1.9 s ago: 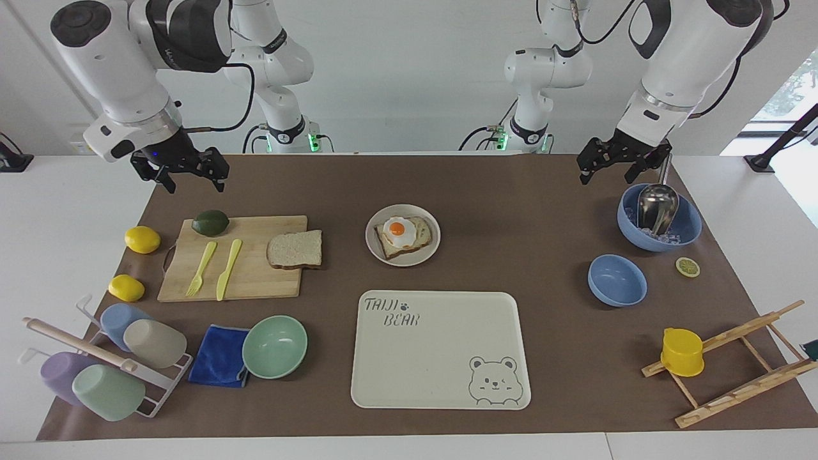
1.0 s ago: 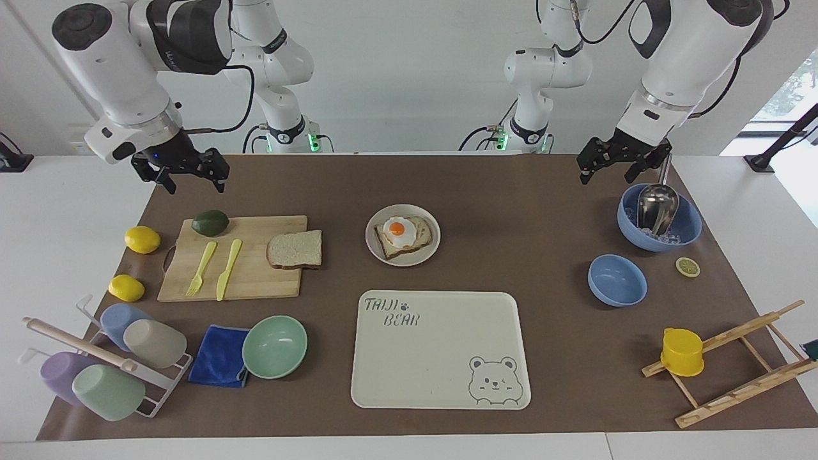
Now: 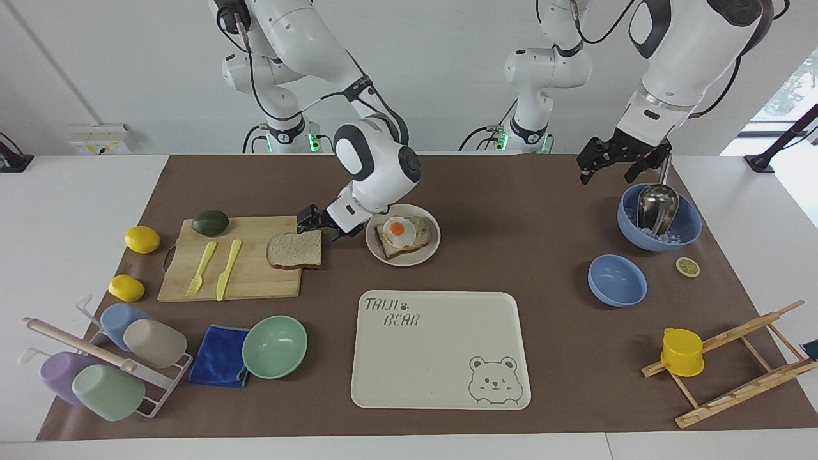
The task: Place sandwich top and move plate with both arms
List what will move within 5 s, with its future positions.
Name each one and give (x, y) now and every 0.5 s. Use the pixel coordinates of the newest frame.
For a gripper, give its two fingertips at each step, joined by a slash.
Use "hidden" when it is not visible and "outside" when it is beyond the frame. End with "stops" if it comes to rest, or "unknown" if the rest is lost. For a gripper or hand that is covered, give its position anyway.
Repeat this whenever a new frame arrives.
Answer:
plain bread slice: (294, 249) (294, 249) (294, 249) (291, 250) (290, 245) (295, 211) (359, 185) (379, 216) (387, 221) (397, 222) (404, 228)
robot's left gripper: (587, 181)/(628, 179) (591, 181)/(632, 179) (591, 181)/(632, 179) (592, 182)/(633, 180) (592, 182)/(633, 180) (592, 182)/(633, 180) (592, 182)/(633, 181) (614, 186)/(654, 182) stops
robot's right gripper: (299, 231)/(330, 238) (301, 241)/(331, 248) (299, 240)/(329, 247) (295, 237)/(321, 244) (303, 235)/(310, 237) (310, 189)/(313, 190) (371, 169)/(374, 171) (390, 199)/(393, 200) (399, 203)/(402, 203) (409, 205)/(412, 206) (413, 213)/(426, 215)

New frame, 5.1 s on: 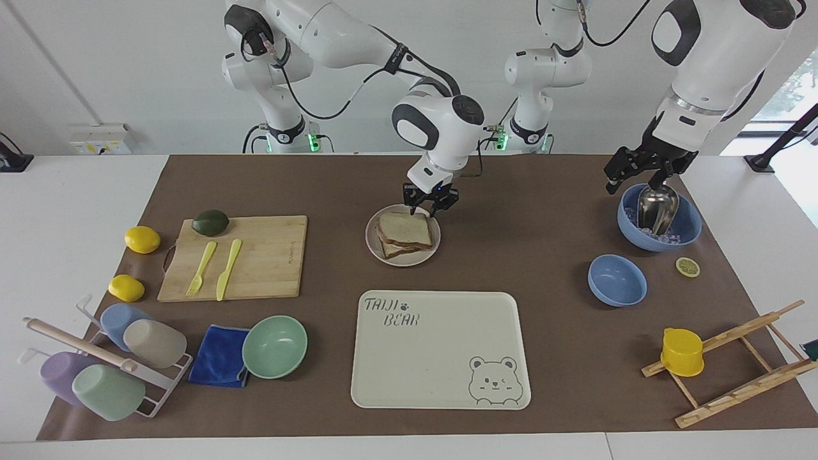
robot's left gripper: (613, 190)/(652, 186) (610, 194)/(649, 190) (567, 210)/(604, 208) (493, 224)/(528, 224) (456, 232)/(488, 234) (439, 231)/(470, 234) (432, 228)/(459, 231) (432, 230)/(450, 231) (433, 230)/(441, 230) (434, 229)/(435, 229) (441, 230)/(442, 230)
robot's right gripper: (413, 213)/(430, 215) (407, 216)/(431, 219) (332, 212)/(372, 216) (217, 194)/(262, 200) (168, 166)/(217, 167) (187, 180)/(233, 180) (185, 178)/(231, 178) (176, 179)/(223, 179) (167, 178)/(214, 178) (159, 178)/(205, 179) (160, 177)/(205, 179)

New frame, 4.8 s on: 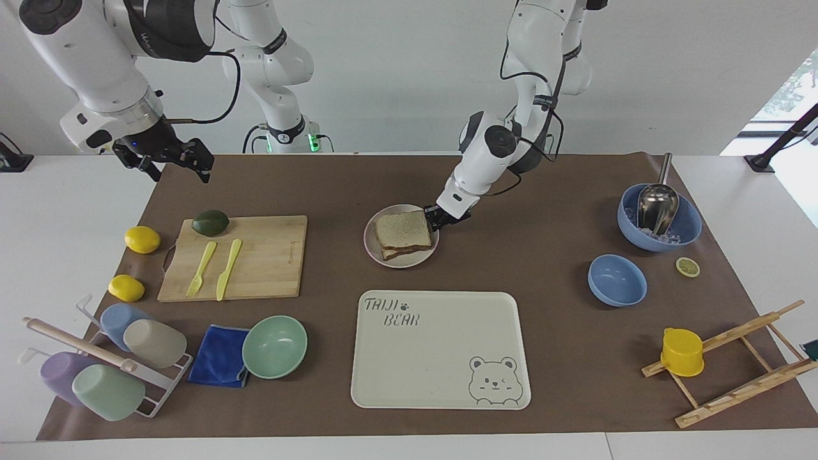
plain bread slice: (403, 231) (429, 246) (434, 295) (438, 320) stops
round white plate: (401, 236) (425, 251) (430, 300) (434, 325) stops
egg-topped bread slice: (403, 239) (426, 255) (432, 304) (435, 329) stops
robot's left gripper: (433, 229)/(434, 229) (464, 238)/(465, 238) (469, 284)/(470, 284) (471, 310)/(472, 310) (466, 311)/(467, 311) (469, 316)/(484, 311) (525, 299)/(555, 287) (575, 240)/(610, 228) (600, 181)/(638, 174) (586, 169)/(626, 167) (583, 175)/(623, 173)

